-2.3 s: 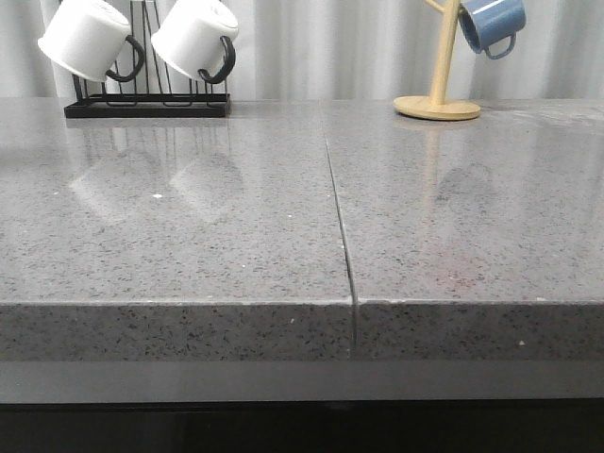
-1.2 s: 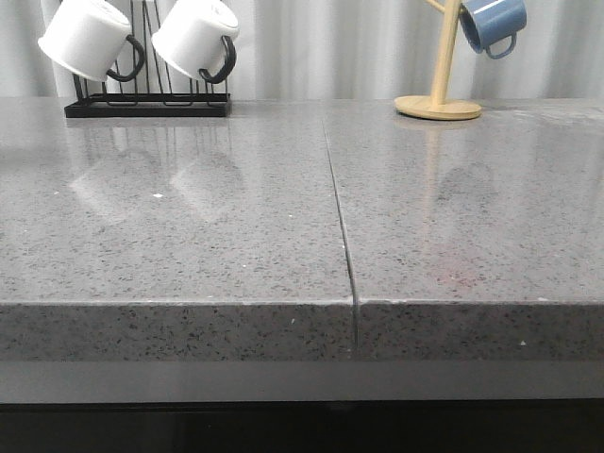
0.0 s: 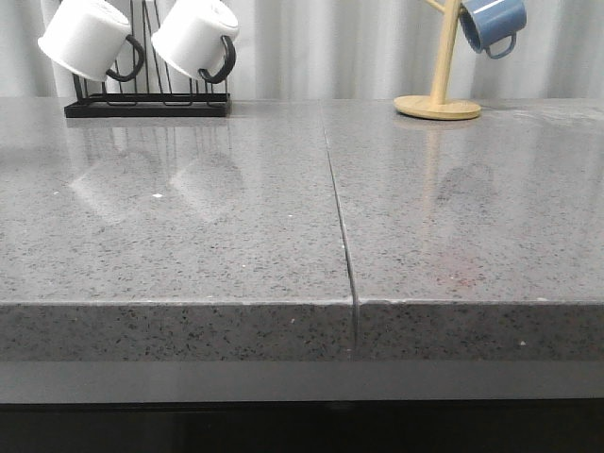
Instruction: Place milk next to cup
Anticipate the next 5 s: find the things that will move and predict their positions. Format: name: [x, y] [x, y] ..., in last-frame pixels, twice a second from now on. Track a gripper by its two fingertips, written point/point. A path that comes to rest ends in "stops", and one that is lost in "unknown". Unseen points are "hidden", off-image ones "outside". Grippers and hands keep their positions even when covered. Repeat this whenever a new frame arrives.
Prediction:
robot's right gripper: outside outside outside outside [593, 1]/[598, 1] [463, 59]/[468, 58] [453, 87]/[475, 83] [494, 39]/[520, 34] outside outside outside

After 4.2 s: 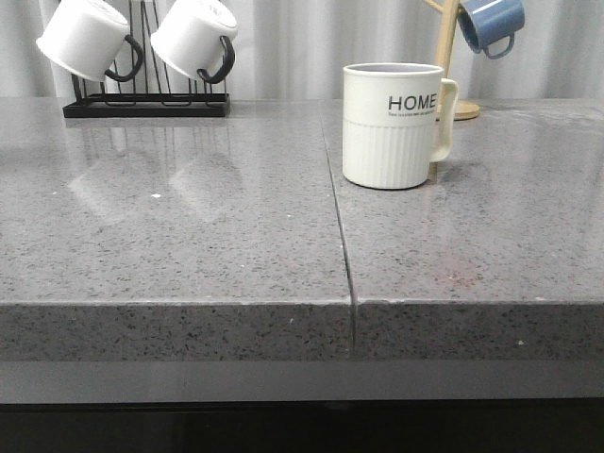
blue and white milk carton: hidden hidden hidden hidden hidden hidden hidden hidden [215, 43] [245, 60] [275, 77]
robot's left gripper: outside outside outside outside outside outside outside outside outside [288, 23]/[348, 14] [281, 22]/[357, 9]

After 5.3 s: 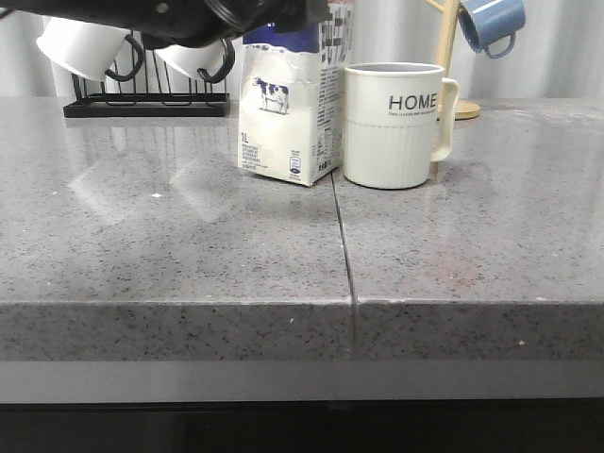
robot's left gripper: [271, 2]/outside outside outside outside stops

